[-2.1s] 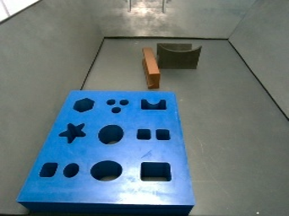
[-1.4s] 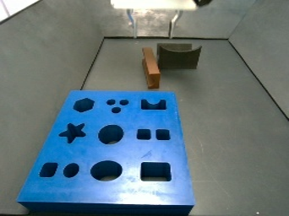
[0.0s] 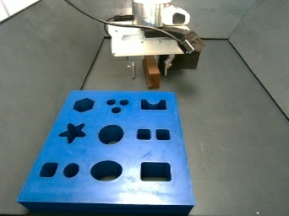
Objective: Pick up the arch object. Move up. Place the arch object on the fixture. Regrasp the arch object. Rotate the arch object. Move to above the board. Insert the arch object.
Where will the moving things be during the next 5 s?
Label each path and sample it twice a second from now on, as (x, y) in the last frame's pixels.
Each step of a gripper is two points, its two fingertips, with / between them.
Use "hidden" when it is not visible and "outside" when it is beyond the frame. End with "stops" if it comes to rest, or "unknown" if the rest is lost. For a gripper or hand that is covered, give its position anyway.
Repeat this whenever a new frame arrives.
brown arch block: (151, 68) (150, 68) (151, 68) (149, 66) (150, 59) (151, 43) (154, 27) (157, 10) (166, 2) (179, 1) (186, 1)
gripper: (164, 75)/(137, 77) (156, 76)/(144, 77) (157, 75)/(145, 76) (155, 75)/(143, 76) (156, 65)/(143, 67) (157, 53)/(144, 54) (159, 35)/(145, 36) (160, 13)/(145, 14) (173, 5)/(159, 7) (186, 6)/(172, 7) (191, 6)/(177, 7)

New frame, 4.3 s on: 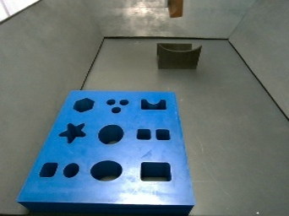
brown arch block: (175, 2) (185, 1) (186, 0) (182, 1) (182, 15) (181, 26) (181, 38) (181, 42) stops
gripper: (181, 5)/(167, 7) (191, 6)/(177, 7) (191, 6)/(177, 7) (191, 6)/(177, 6) (188, 26)/(175, 25) (187, 46)/(175, 46) (187, 48)/(175, 47) (198, 37)/(169, 37) (203, 14)/(172, 14) outside outside

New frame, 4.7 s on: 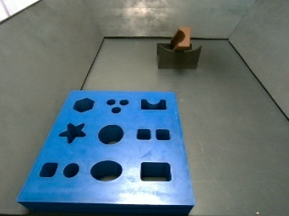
brown arch block: (181, 42) (181, 42) (181, 42) (181, 42) (181, 42) (181, 42) (181, 42) (181, 42) (181, 42) (177, 34) (171, 21)
gripper: outside outside outside outside outside outside outside (204, 8)/(172, 7) (200, 31)/(171, 32) (190, 43)/(177, 43) (182, 22)/(169, 22)

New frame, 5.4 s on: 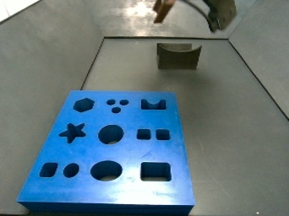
brown arch block: (164, 5) (151, 1) (141, 1) (132, 1) (129, 3) (128, 5) (128, 7) (127, 7) (127, 7) (127, 7) (127, 10)
gripper: (175, 3)/(161, 3) outside outside outside outside outside outside outside outside outside outside

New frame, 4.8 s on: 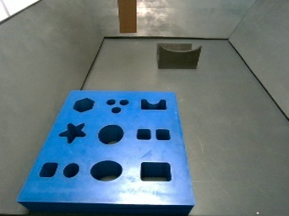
brown arch block: (127, 6) (127, 15) (127, 30) (128, 39) stops
gripper: outside outside (128, 20)/(129, 16) (129, 31)/(129, 26) (129, 31)/(129, 26) (129, 31)/(131, 21) (127, 8)/outside (132, 6)/outside (137, 5)/outside (141, 4)/outside (143, 3)/(113, 1)

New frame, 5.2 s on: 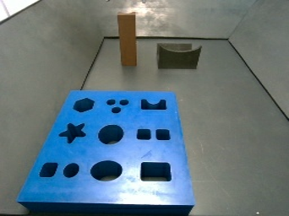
brown arch block: (128, 39) (128, 39) (128, 39) (126, 31) (124, 13) (123, 2) (125, 1) (131, 2) (140, 3) (145, 5) (150, 7)
gripper: (143, 2)/(112, 2) (142, 10)/(111, 10) (142, 30)/(113, 29) (134, 22)/(120, 22) outside outside outside outside outside outside outside

